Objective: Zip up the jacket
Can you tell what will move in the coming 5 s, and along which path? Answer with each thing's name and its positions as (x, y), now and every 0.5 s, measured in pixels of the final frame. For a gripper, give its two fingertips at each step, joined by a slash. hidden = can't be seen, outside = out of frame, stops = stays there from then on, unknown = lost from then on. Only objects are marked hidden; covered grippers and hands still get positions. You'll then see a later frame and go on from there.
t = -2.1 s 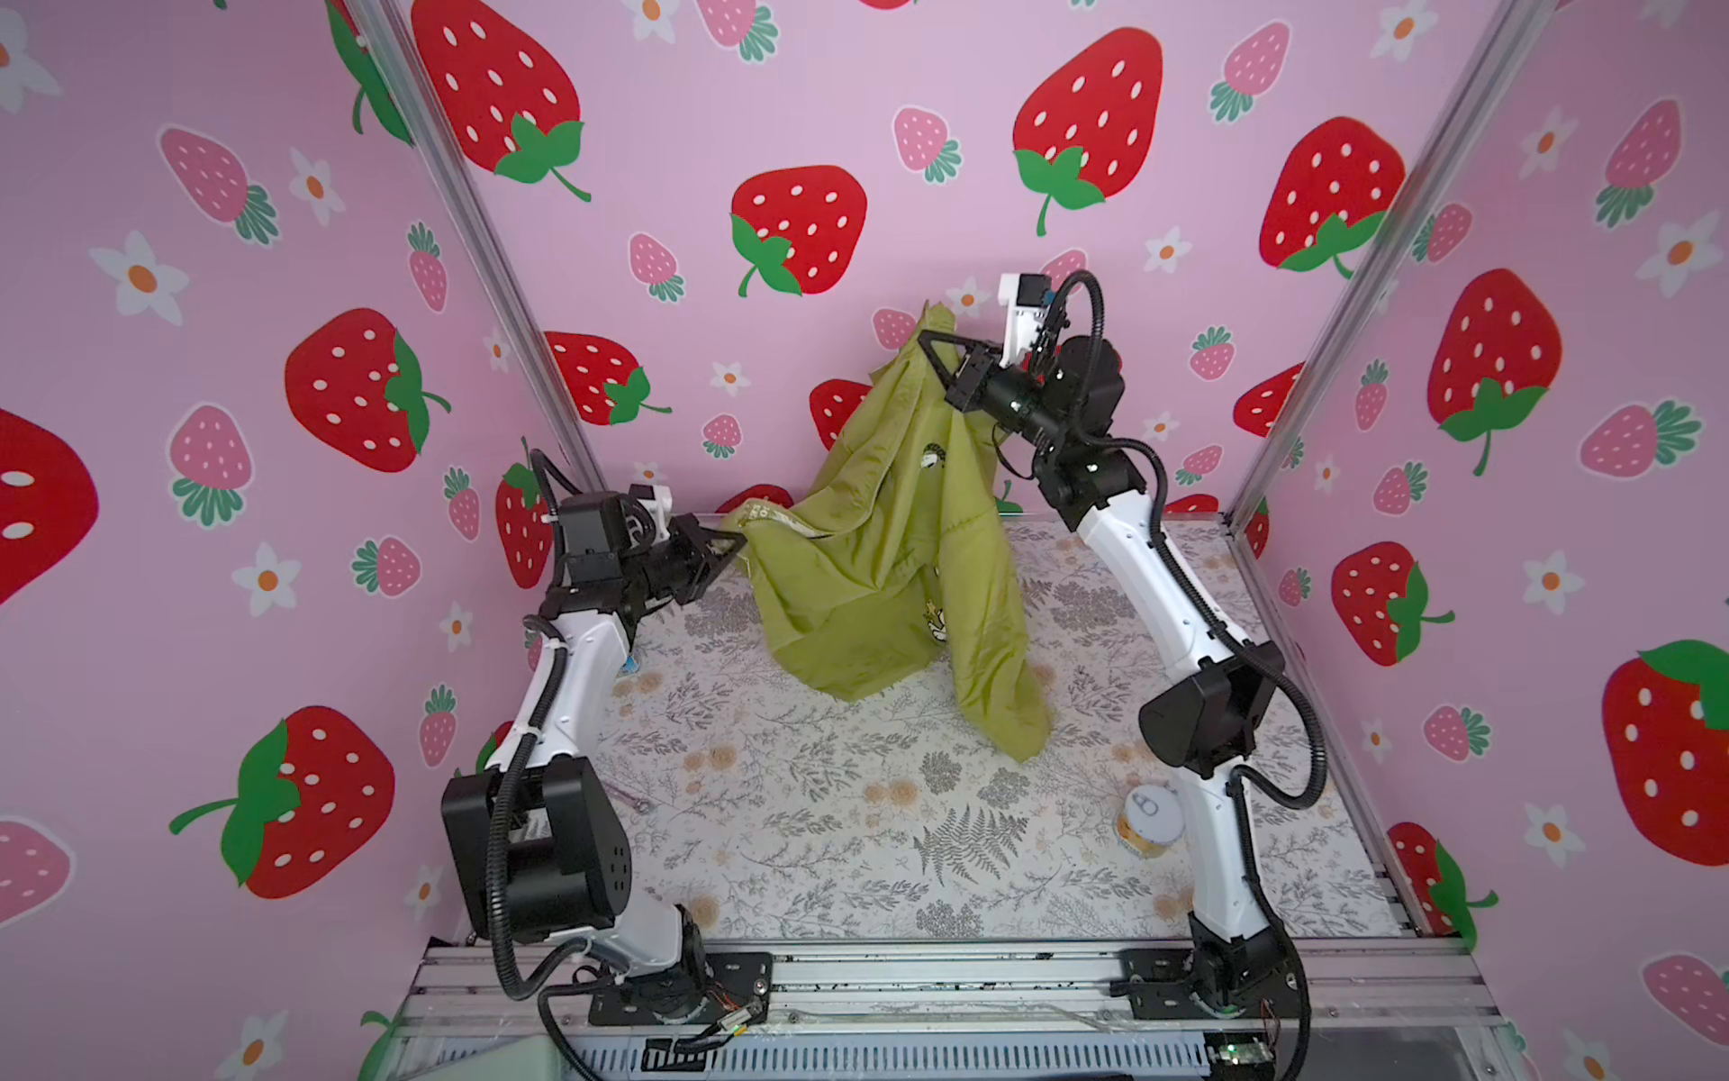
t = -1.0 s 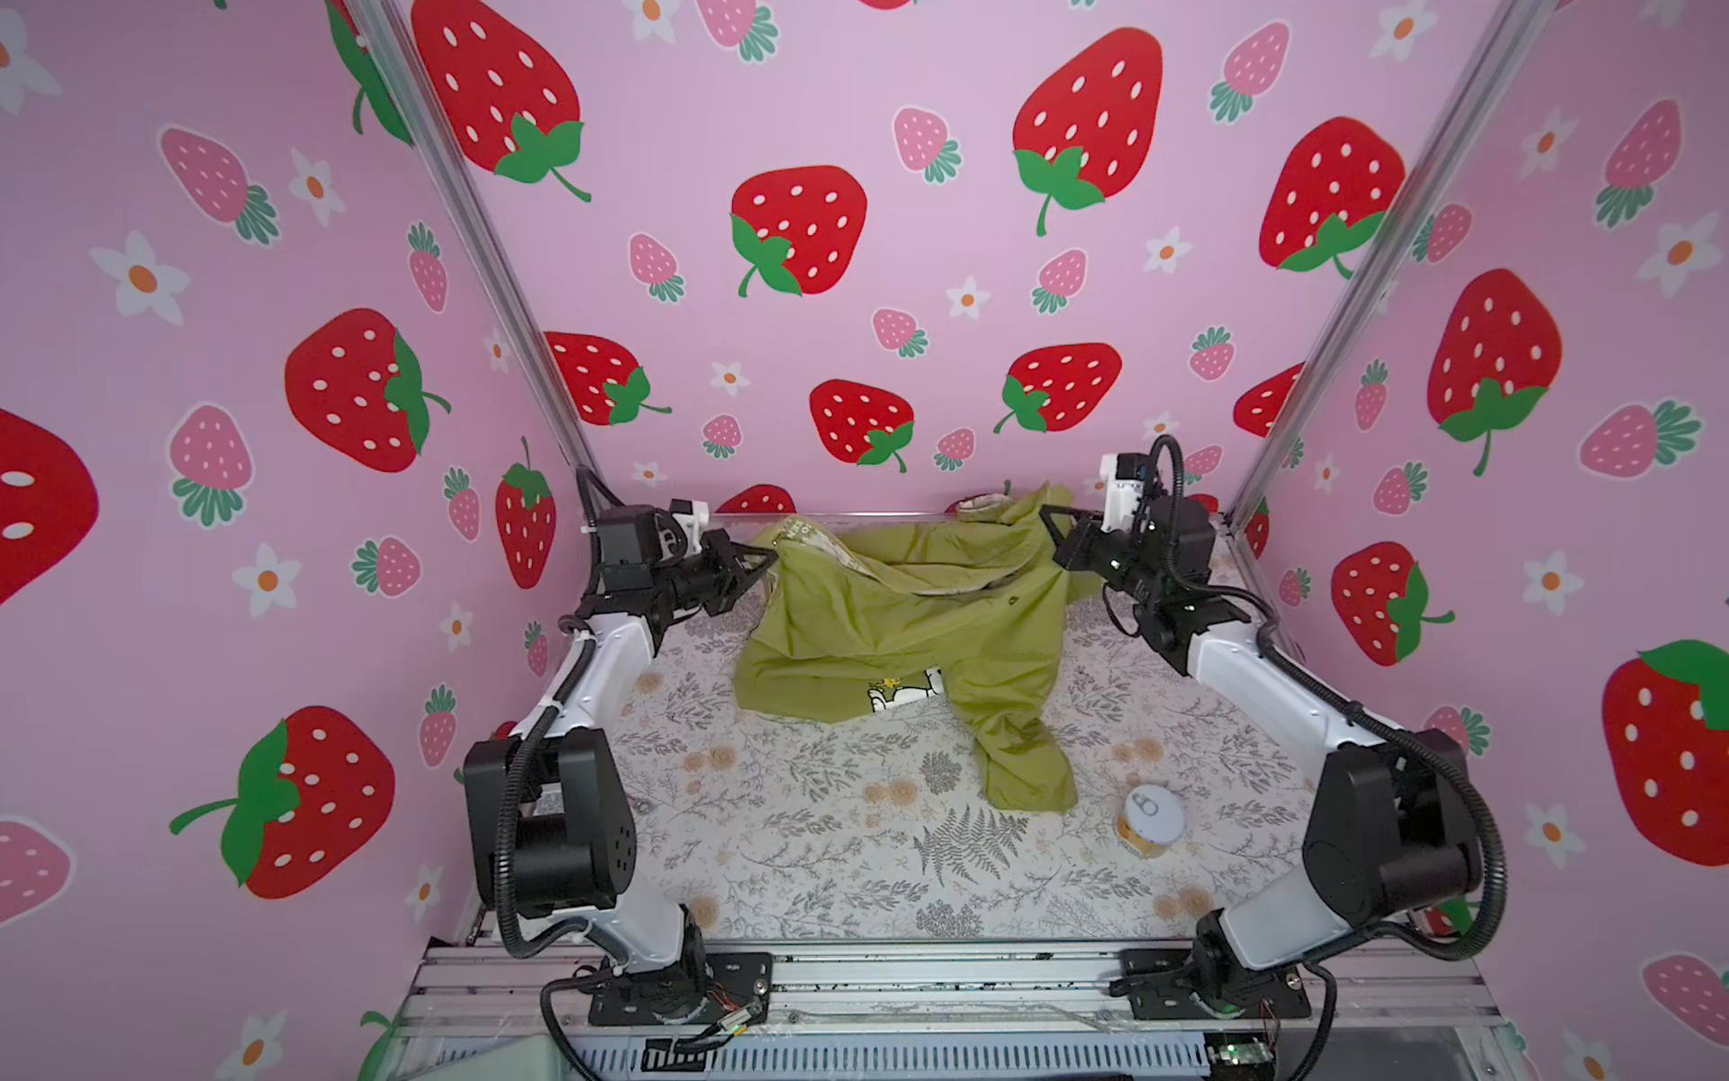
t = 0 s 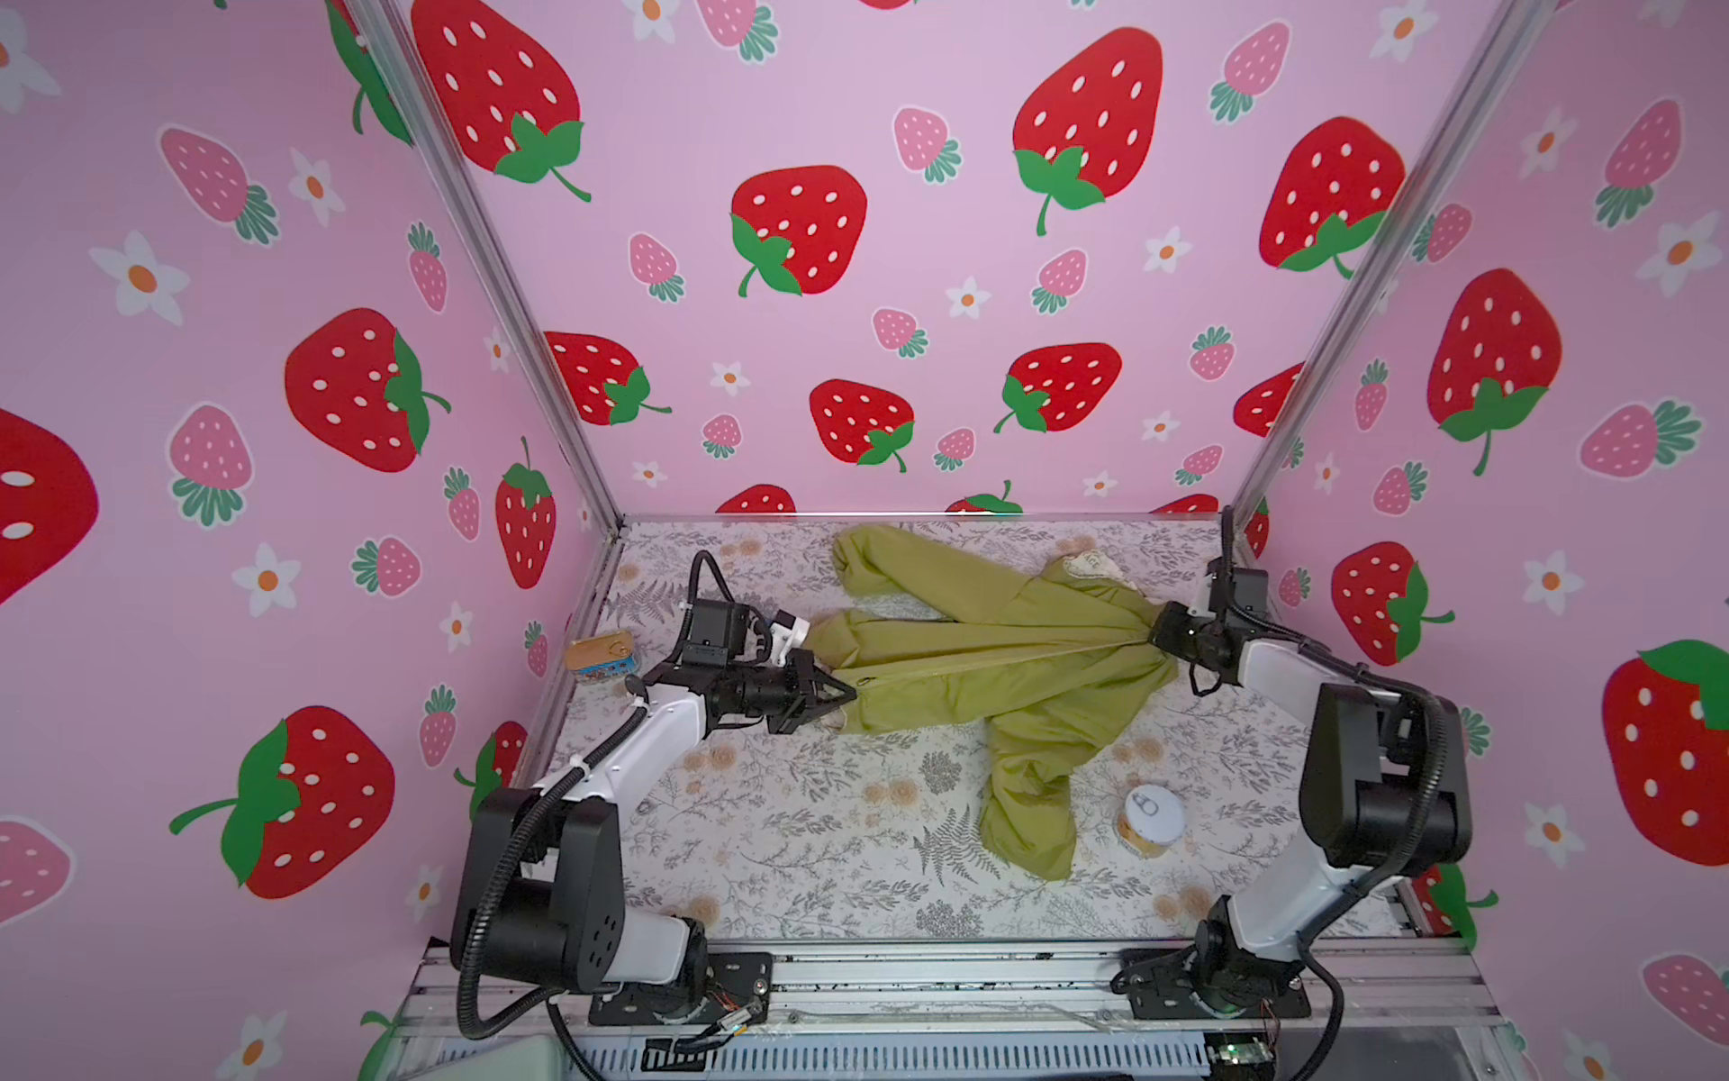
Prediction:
robot's left gripper: (852, 695)/(853, 694) (849, 703)/(849, 702) (848, 703)/(849, 703) (848, 706)/(849, 706) (852, 704)/(853, 703) (854, 709)/(855, 708) (857, 720)/(865, 713) (853, 723)/(863, 715) (858, 716)/(861, 714) (874, 714)/(874, 714) (910, 707)/(910, 707)
robot's right gripper: (1164, 628)/(1165, 628) (1170, 579)/(1209, 601) (1076, 642)/(1112, 659) (1107, 669)/(1139, 691) (1015, 616)/(1044, 621) (919, 660)/(946, 662) (919, 658)/(946, 660) (919, 657)/(945, 659) (919, 656)/(944, 659) (921, 669)/(943, 673) (925, 681)/(938, 690)

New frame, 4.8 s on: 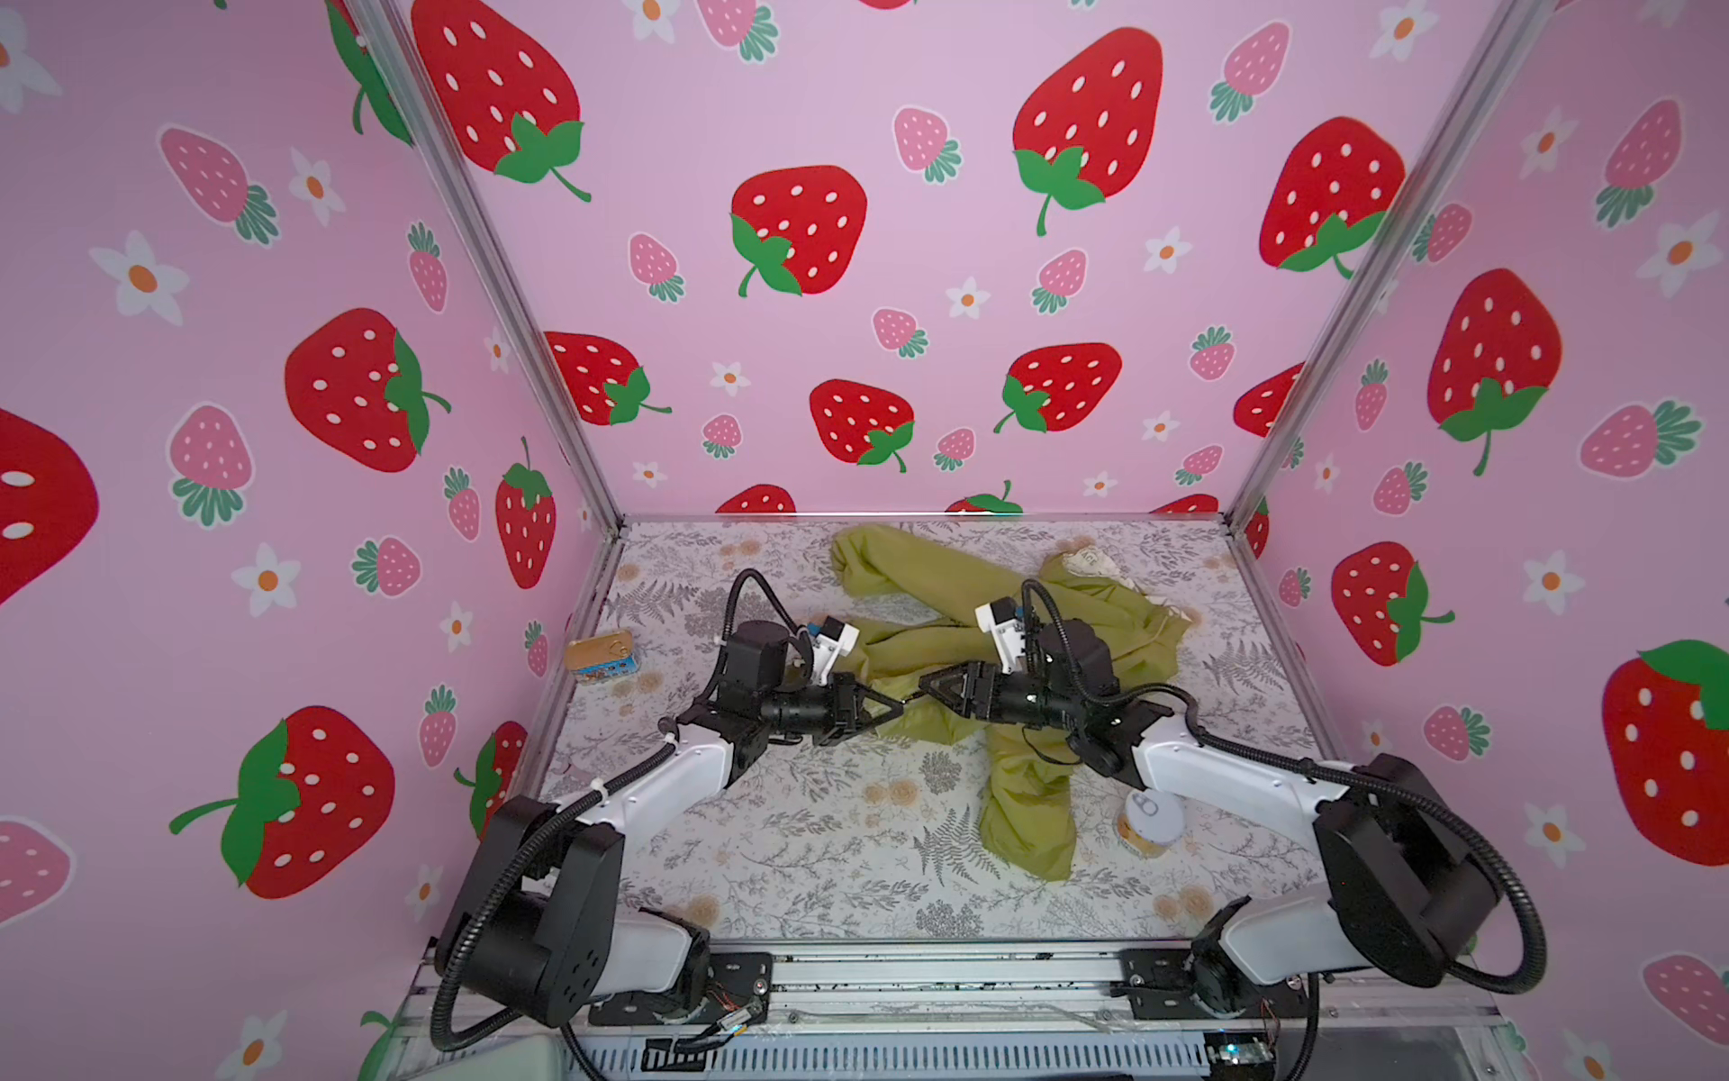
robot's right gripper: (922, 680)/(939, 688) (925, 682)/(934, 692) (925, 681)/(930, 691) (922, 684)/(924, 698) (939, 683)/(938, 693) (950, 682)/(949, 689) (951, 686)/(951, 693) stops

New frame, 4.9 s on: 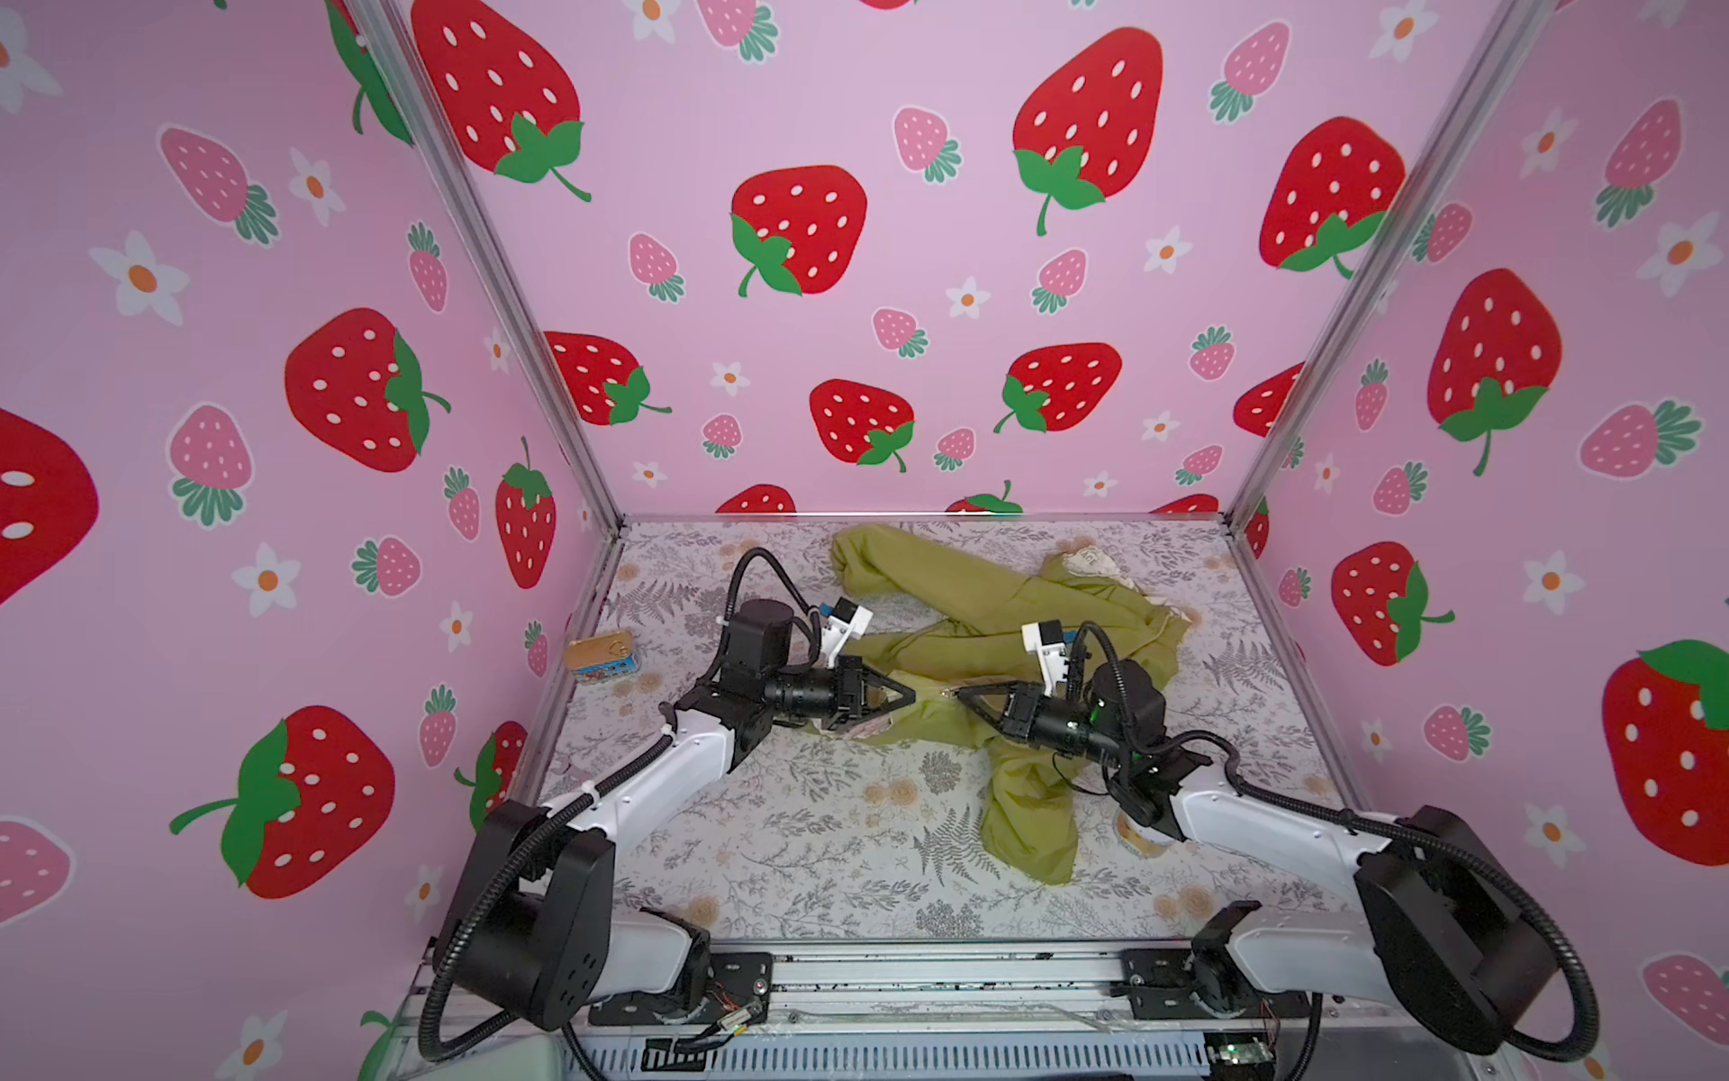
green jacket: (1019, 673) (1016, 674) (1014, 675) (1011, 676) (1009, 678) (1006, 678) (1003, 678) (996, 676) (985, 673) stops
robot's left gripper: (912, 697)/(912, 696) (892, 698)/(892, 697) (863, 691)/(864, 690) (845, 693)/(846, 692) (835, 692)/(836, 692) (826, 690)/(827, 689) (818, 690)/(819, 690) (807, 691)/(808, 691) (785, 690)/(786, 690) stops
robot's right gripper: (962, 692)/(962, 692) (960, 684)/(960, 684) (967, 669)/(967, 669) (975, 656)/(975, 656) (991, 644)/(991, 644) (1026, 635)/(1026, 635) (1059, 629)/(1059, 629) (1082, 625)/(1082, 625) (1124, 609)/(1124, 609) (1154, 612)/(1154, 612) (1161, 603)/(1161, 603)

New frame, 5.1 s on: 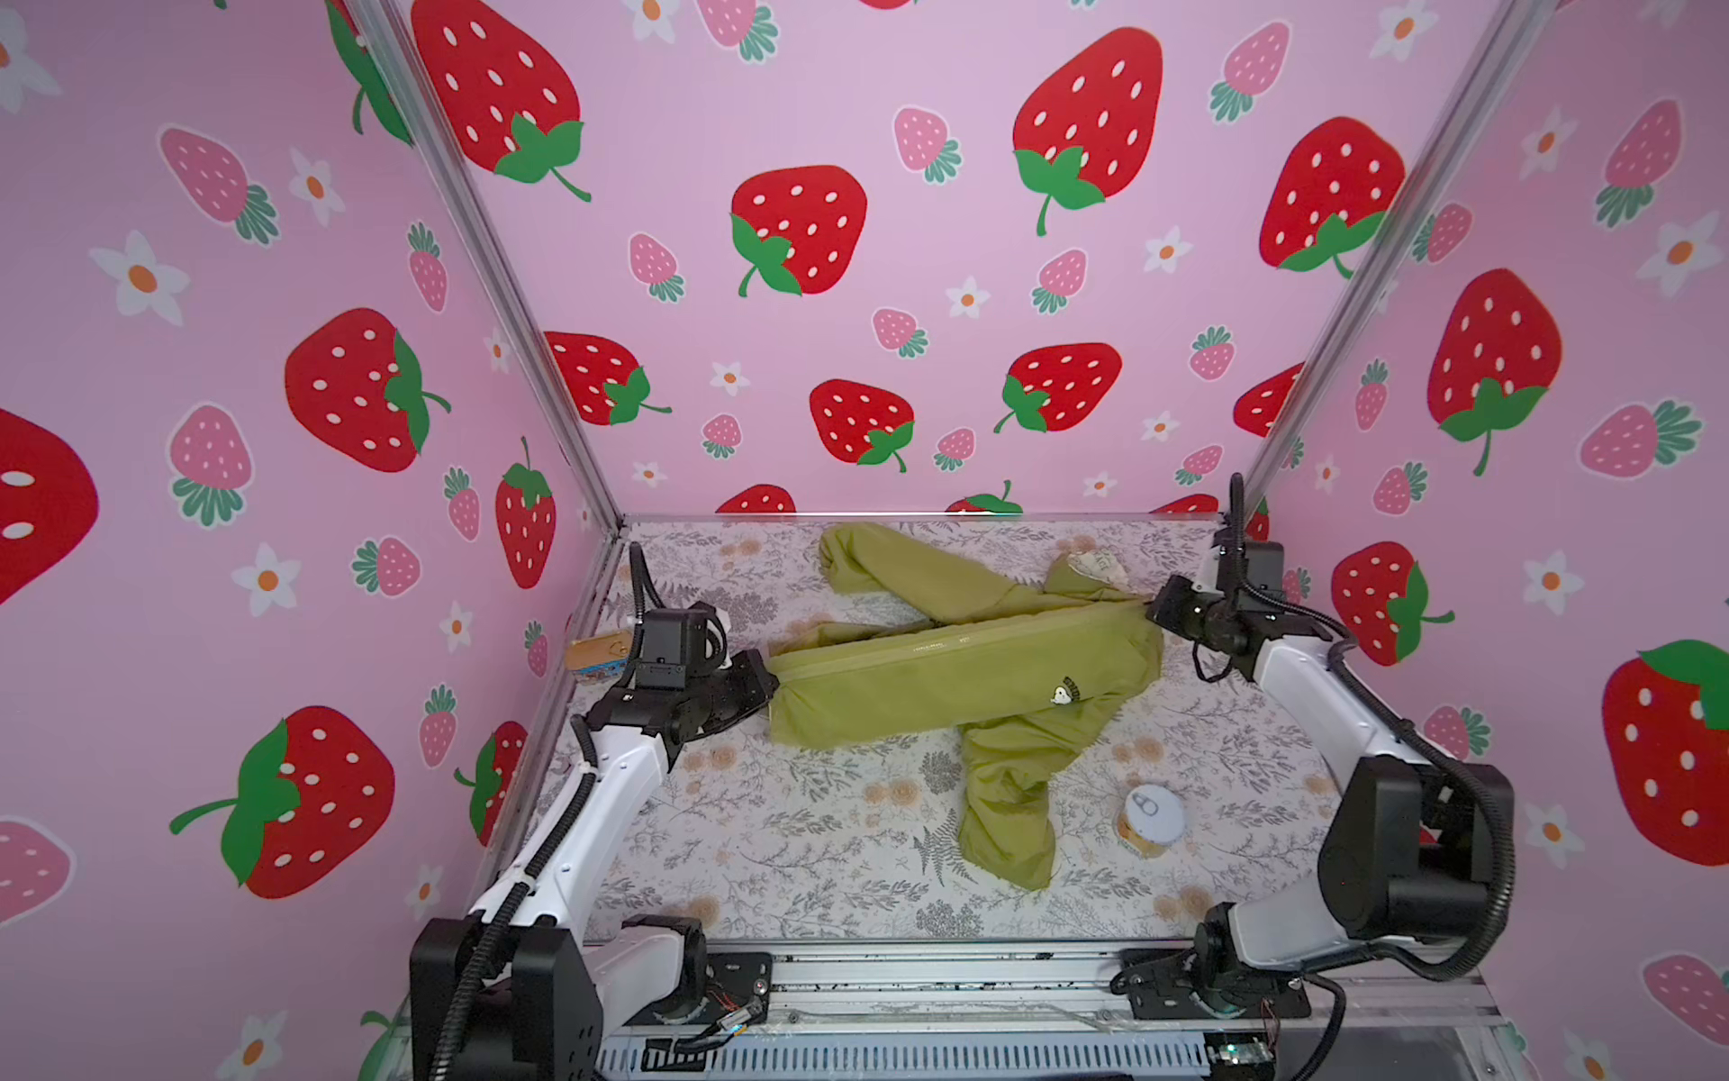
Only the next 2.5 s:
robot's left gripper: (773, 681)/(774, 680) (733, 656)/(780, 627) (668, 574)/(732, 554) (661, 658)/(727, 641) (690, 682)/(753, 677) (686, 672)/(748, 666)
robot's right gripper: (1161, 602)/(1161, 602) (1141, 571)/(1192, 599) (1219, 545)/(1281, 577) (1204, 646)/(1274, 673) (1157, 668)/(1225, 684) (1156, 650)/(1223, 665)

